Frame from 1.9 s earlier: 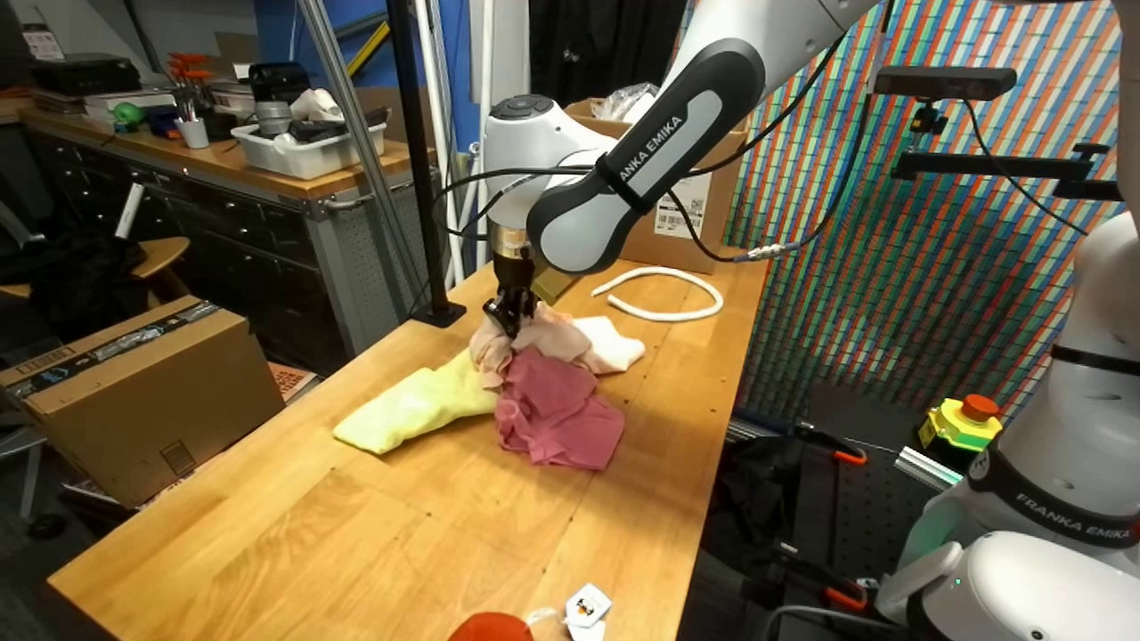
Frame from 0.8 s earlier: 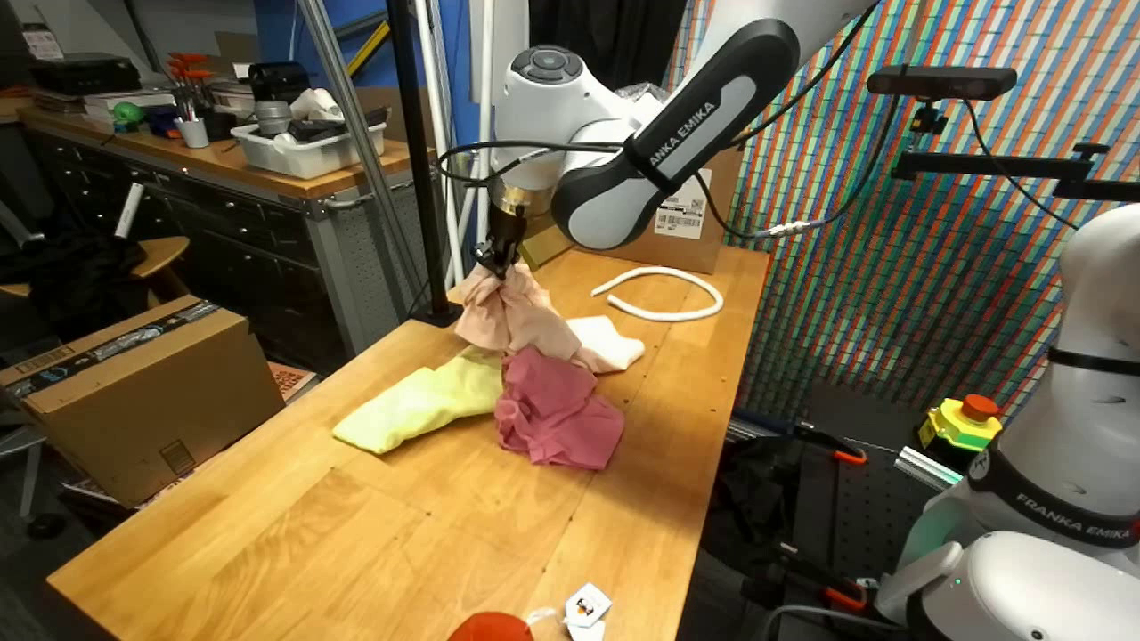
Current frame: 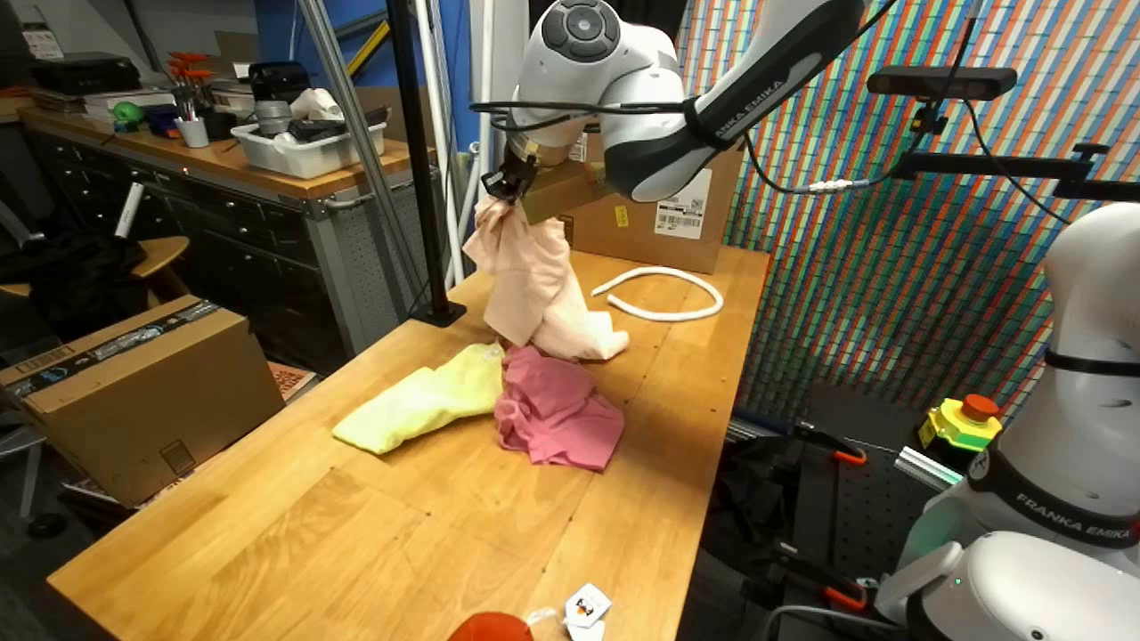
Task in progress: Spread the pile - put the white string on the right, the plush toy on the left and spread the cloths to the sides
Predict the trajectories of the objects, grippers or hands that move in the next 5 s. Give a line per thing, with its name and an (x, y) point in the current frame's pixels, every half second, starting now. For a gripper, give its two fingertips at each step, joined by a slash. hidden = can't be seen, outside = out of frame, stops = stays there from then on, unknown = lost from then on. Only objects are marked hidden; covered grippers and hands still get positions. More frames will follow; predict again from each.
pale peach cloth: (534, 287) (529, 270) (522, 262) (517, 287) (518, 296) stops
gripper: (515, 198)/(510, 199) (515, 177)/(510, 178) (515, 171)/(510, 171) (504, 213)/(500, 214) (504, 241)/(499, 242) (506, 262)/(495, 263) (513, 280)/(477, 290) (524, 287)/(478, 308) (548, 331)/(505, 363) (573, 353)/(541, 393) (579, 352)/(560, 394)

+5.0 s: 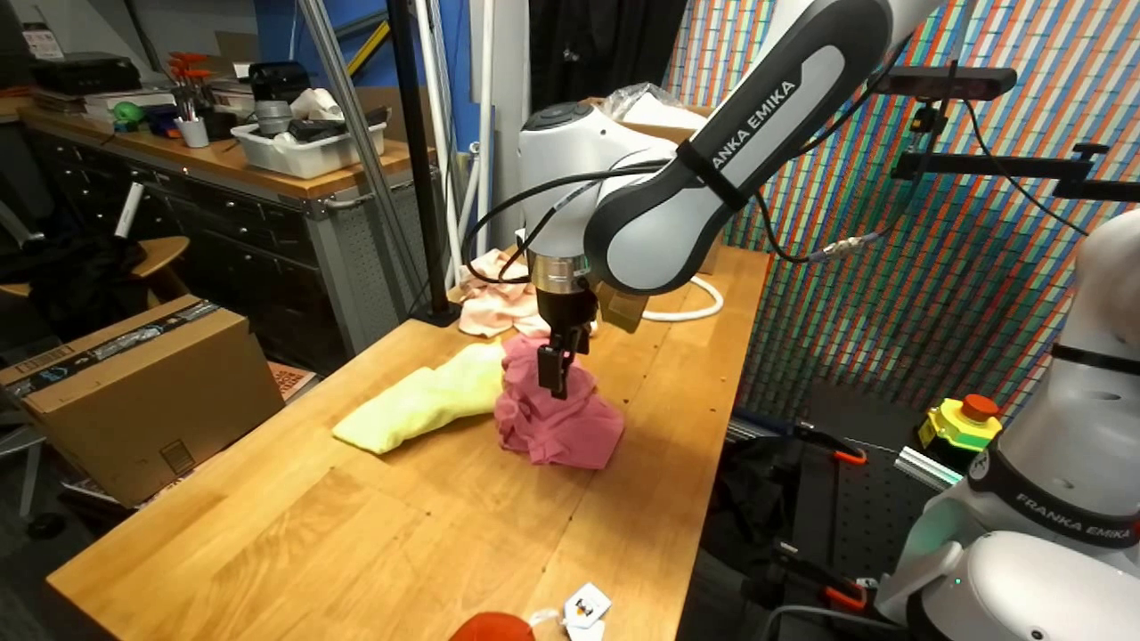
dark pink cloth: (556, 408) (556, 408) (556, 408) (554, 409) (554, 410) (551, 413) (553, 414) (558, 414) (596, 427) (631, 442) (638, 450)
gripper: (579, 352)/(560, 394) (580, 369)/(565, 410) (577, 387)/(565, 429) (564, 392)/(549, 434) (564, 396)/(549, 437) (561, 406)/(552, 429) (555, 417)/(553, 422) (564, 418)/(562, 423) (603, 428)/(601, 433) (640, 442)/(638, 448) (648, 452)/(645, 458)

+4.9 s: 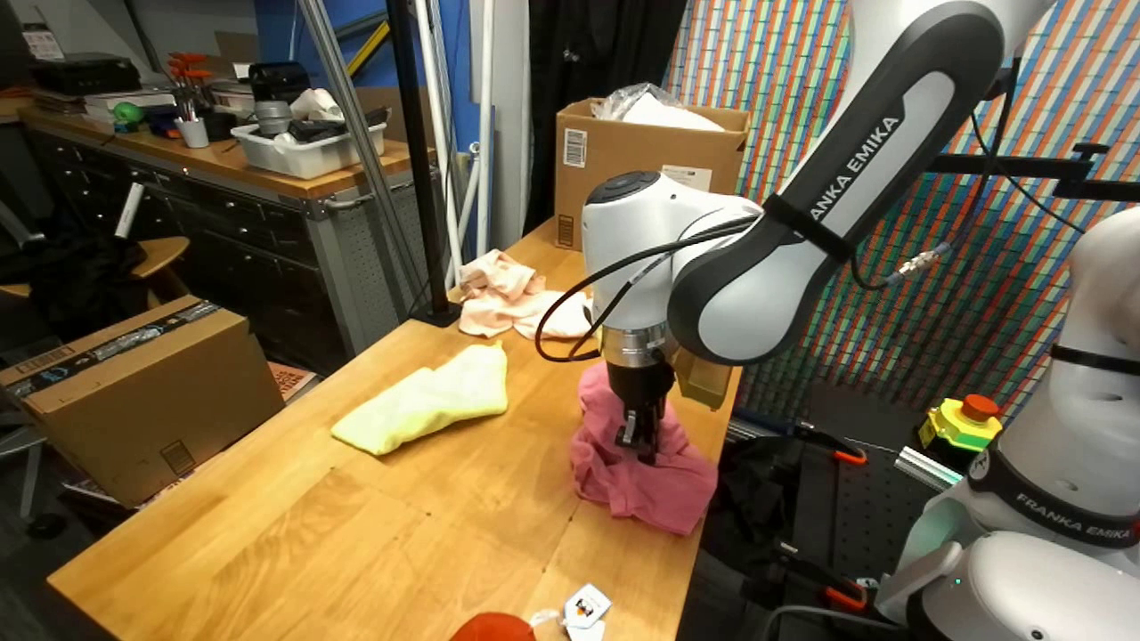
gripper: (648, 452)/(646, 458) (646, 441)/(639, 460) (649, 398)/(628, 443) (612, 352)/(590, 400) (554, 335)/(531, 381) (502, 356)/(486, 402) (469, 364)/(456, 407) (455, 371)/(443, 410) (453, 381)/(441, 419) (454, 385)/(443, 422) (446, 401)/(436, 440)

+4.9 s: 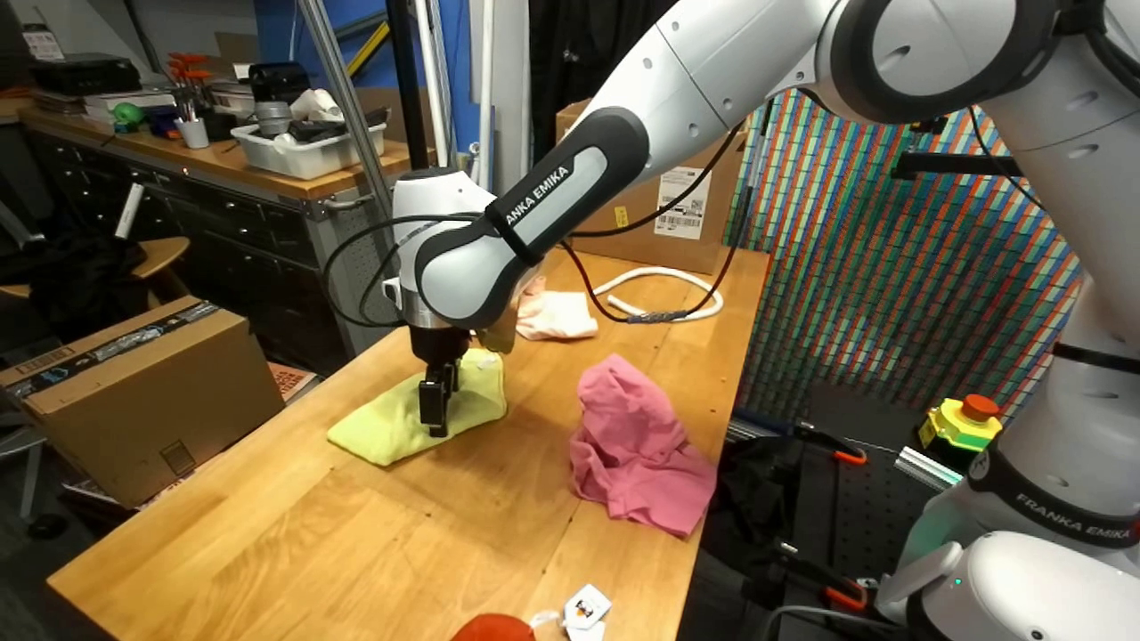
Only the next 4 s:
yellow cloth: (422, 410) (395, 440) (369, 470) (362, 477) stops
gripper: (451, 395)/(440, 433) (430, 421)/(420, 462) (403, 449)/(395, 496) (397, 451)/(387, 499) (402, 424)/(383, 478) (465, 333)/(436, 386) (603, 253)/(584, 296) (722, 232)/(710, 267) (785, 254)/(779, 292)

